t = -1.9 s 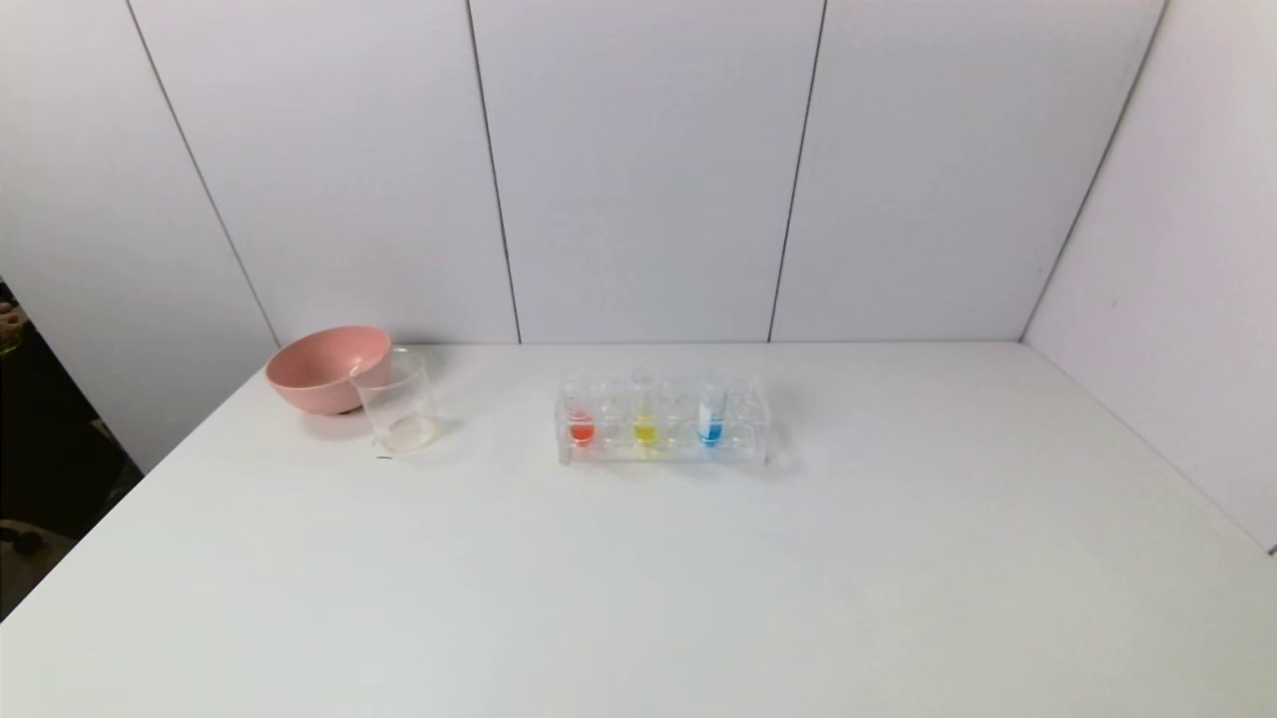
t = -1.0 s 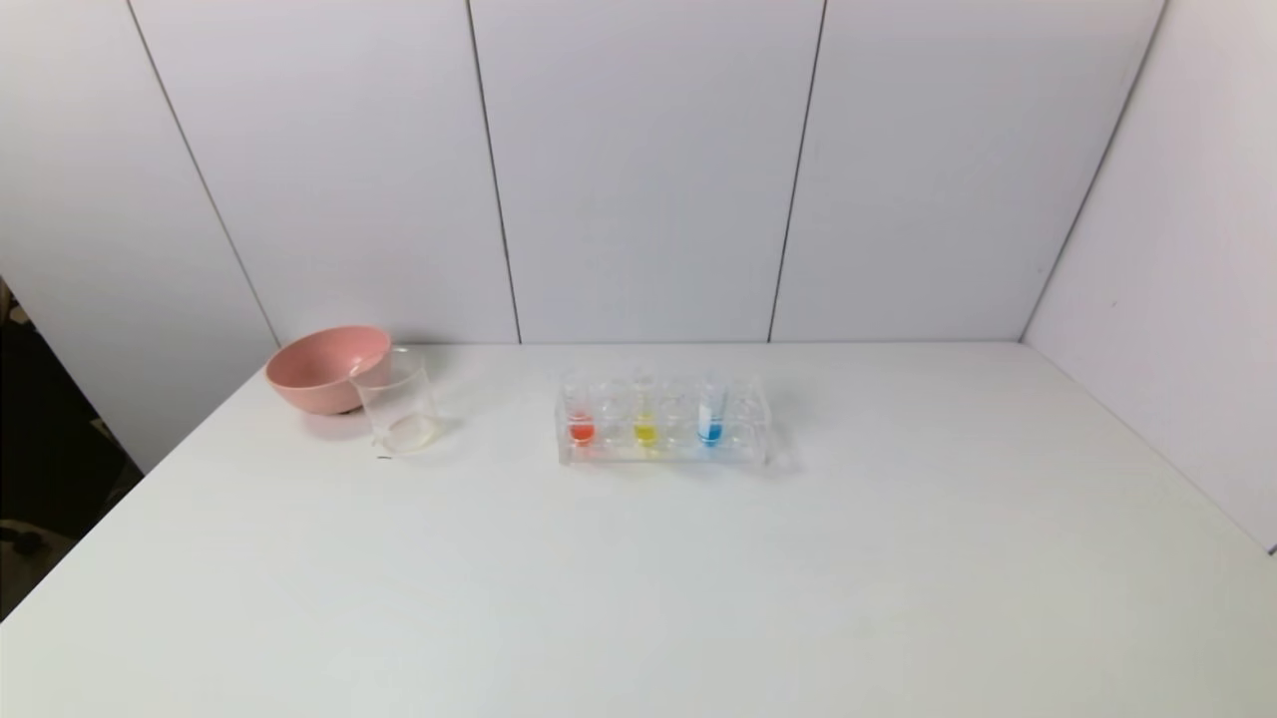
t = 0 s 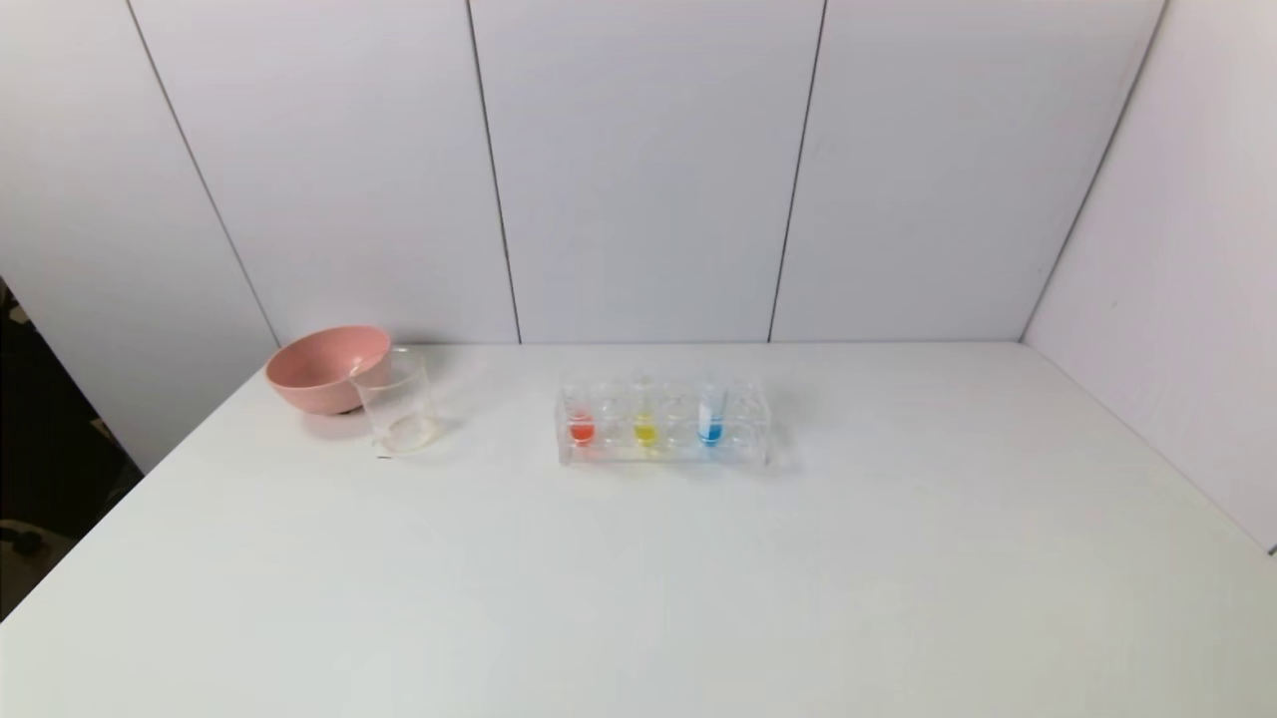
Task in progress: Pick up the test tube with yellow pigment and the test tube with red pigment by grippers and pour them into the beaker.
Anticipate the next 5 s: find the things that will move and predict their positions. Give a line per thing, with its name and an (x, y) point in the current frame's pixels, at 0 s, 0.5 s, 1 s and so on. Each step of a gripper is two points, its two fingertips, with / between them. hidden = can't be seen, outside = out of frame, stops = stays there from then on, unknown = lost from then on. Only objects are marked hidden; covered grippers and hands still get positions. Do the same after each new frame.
robot's left gripper: outside outside outside (74, 360)/(186, 375) (330, 311)/(434, 316) (464, 309)/(560, 314) (505, 334)/(596, 340) (524, 359)/(609, 363) (532, 374)/(615, 377) stops

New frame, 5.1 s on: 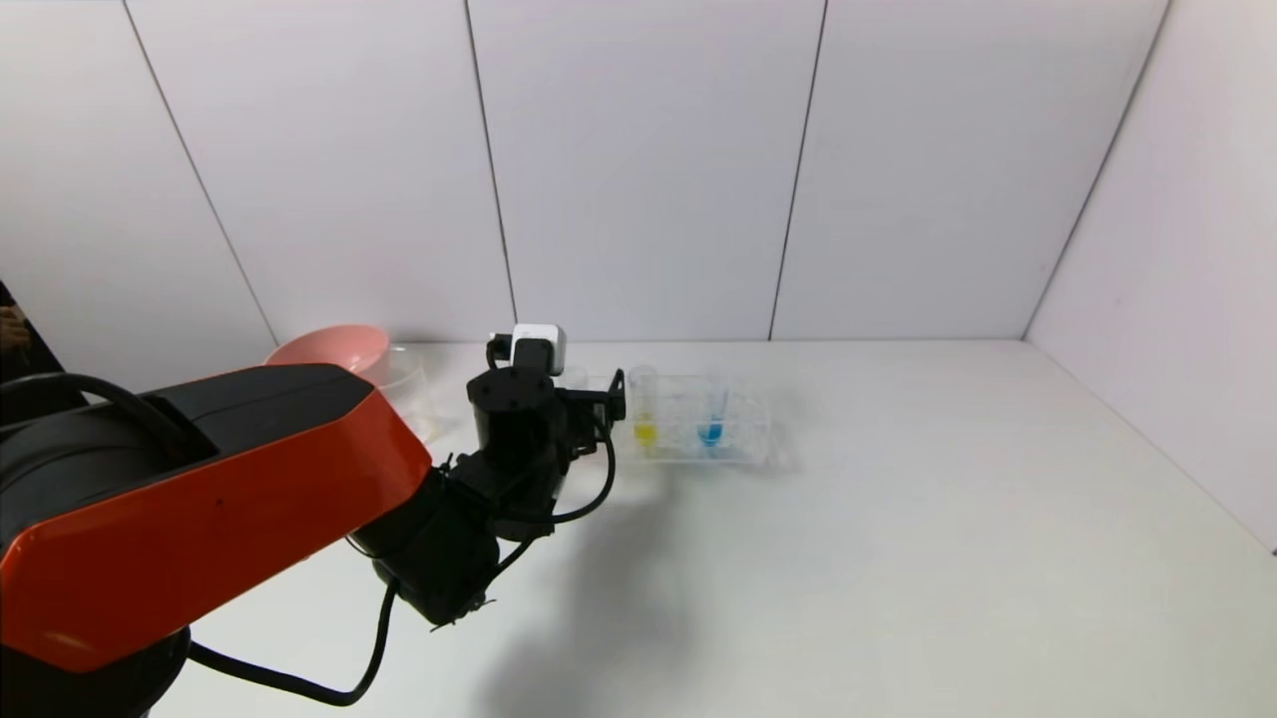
robot's left gripper: (535, 373)/(617, 376) (534, 361)/(616, 361) (540, 369)/(620, 369) (544, 375)/(622, 376) (544, 374)/(623, 376) (549, 371)/(619, 373) (569, 370)/(598, 371) (568, 369)/(598, 371) (568, 369)/(598, 370) (567, 367)/(597, 368) (570, 361)/(592, 361)

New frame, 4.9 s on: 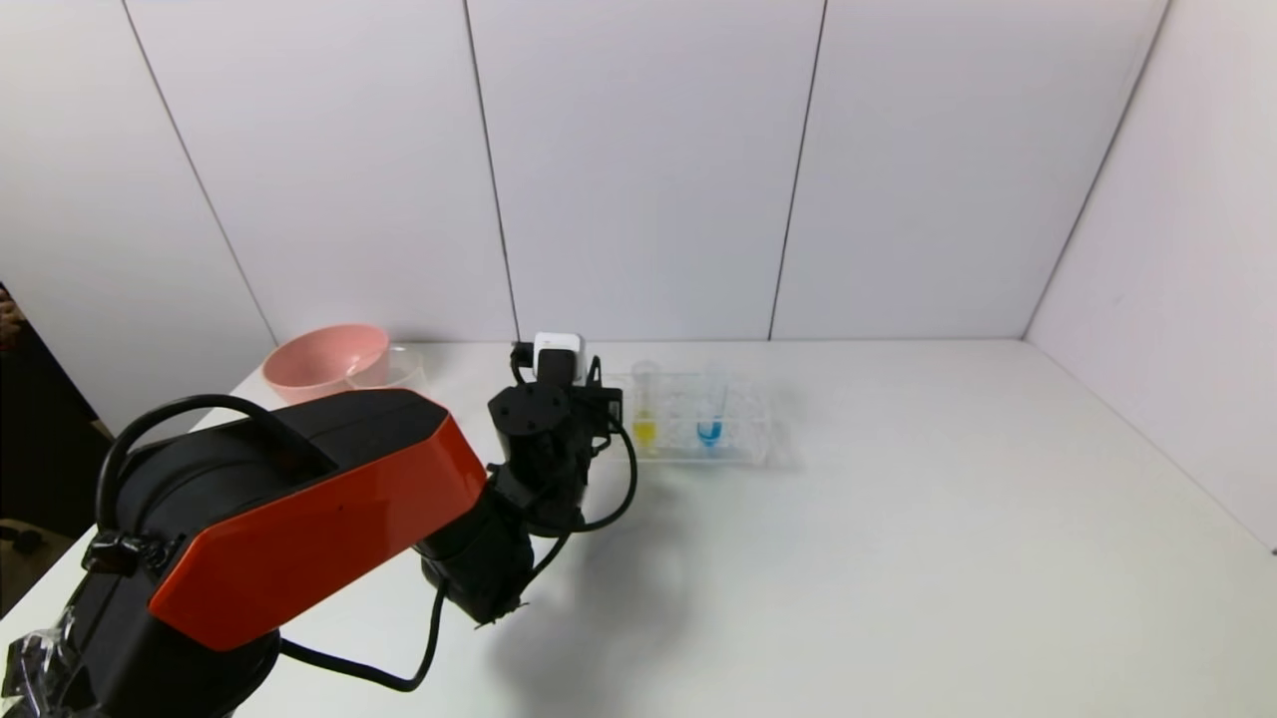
test tube with red pigment: hidden hidden hidden hidden hidden (559, 344) (539, 324) (460, 298) (390, 284) (330, 277) (267, 280)
robot's left gripper: (570, 361)/(592, 362) (569, 359)/(592, 360) (567, 352)/(591, 353) (564, 342)/(589, 343) (559, 328)/(584, 329) (552, 308)/(578, 309) (534, 287)/(562, 288) (463, 261)/(492, 262) (388, 237)/(417, 238) (327, 232)/(357, 232) (260, 246)/(289, 245)

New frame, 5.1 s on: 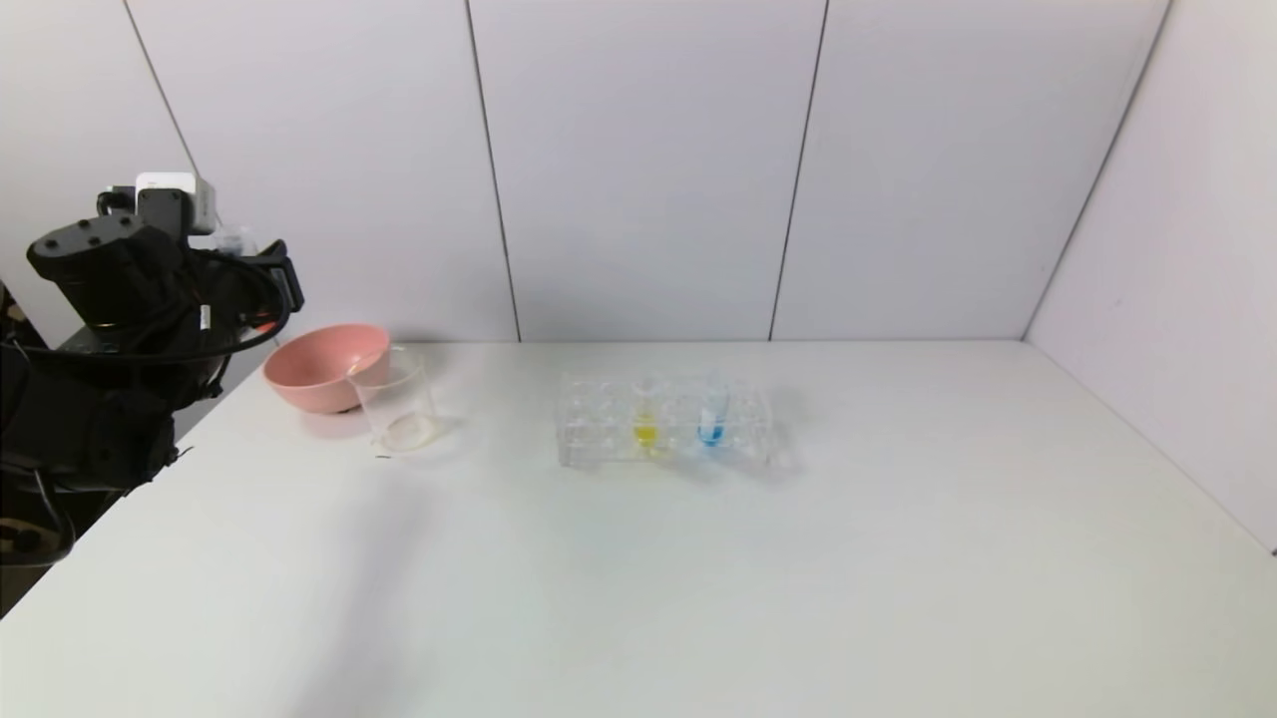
test tube with red pigment: (249, 283) (251, 298) (251, 313) (261, 309) (256, 313) (263, 319) (269, 329) (275, 331) (275, 333) (268, 345) (258, 346)
robot's left gripper: (248, 247)/(278, 247) (256, 266)/(283, 266) (254, 283)/(281, 284) (268, 274)/(293, 277) (272, 281)/(296, 286) (278, 287)/(301, 292) (287, 299)/(309, 303) (301, 304)/(321, 311) (300, 301)/(320, 308) (298, 314)/(315, 323) (291, 324)/(306, 337)

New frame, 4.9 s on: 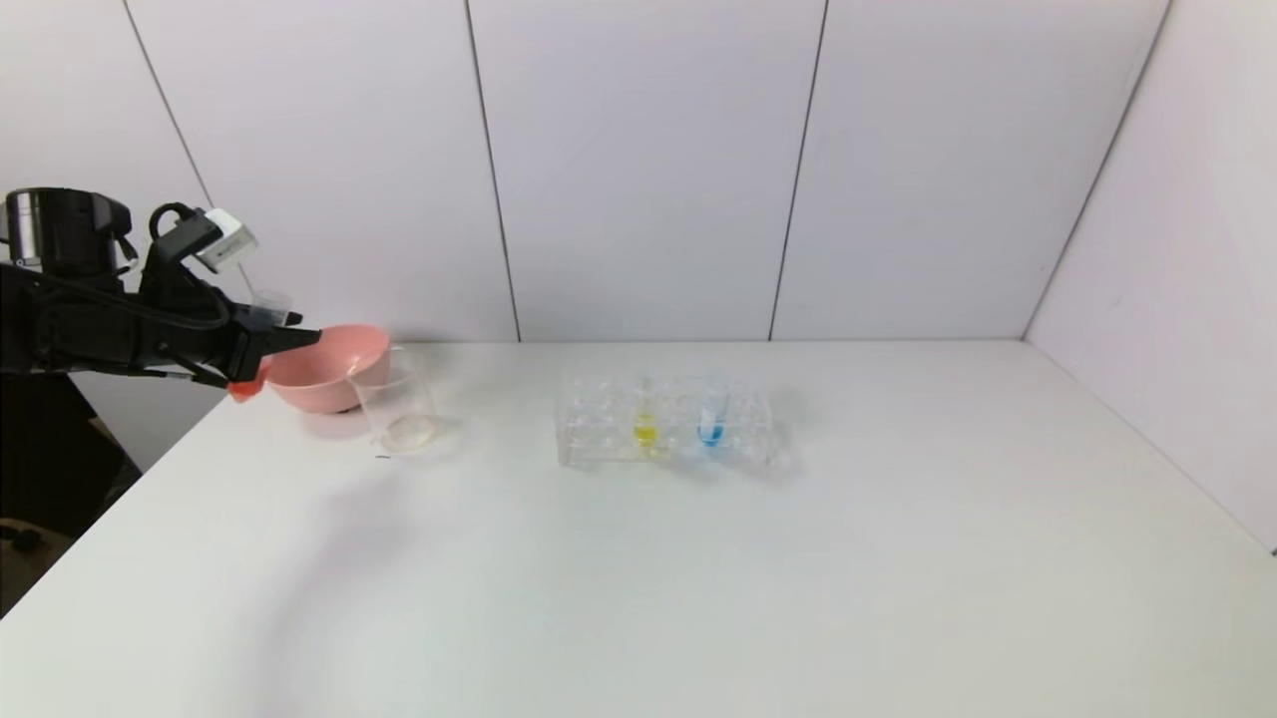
robot's left gripper: (294, 322)/(310, 334) (300, 320)/(312, 335) (301, 318)/(311, 334) (296, 323)/(303, 342) (295, 328)/(300, 347) (304, 325)/(307, 345) (305, 334)/(307, 354) (312, 341)/(314, 362) stops

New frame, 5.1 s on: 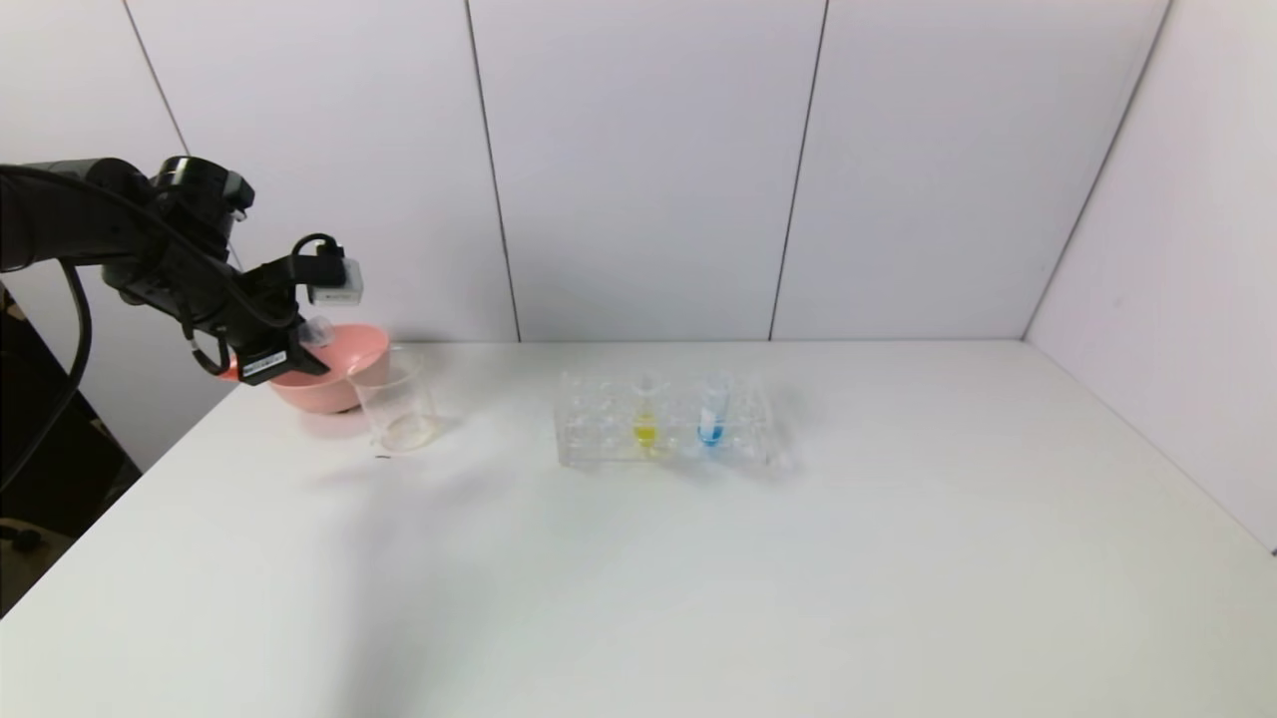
test tube with red pigment: (273, 349) (277, 349) (280, 349) (280, 350) (282, 351) (287, 354) (291, 356) (295, 359) stops

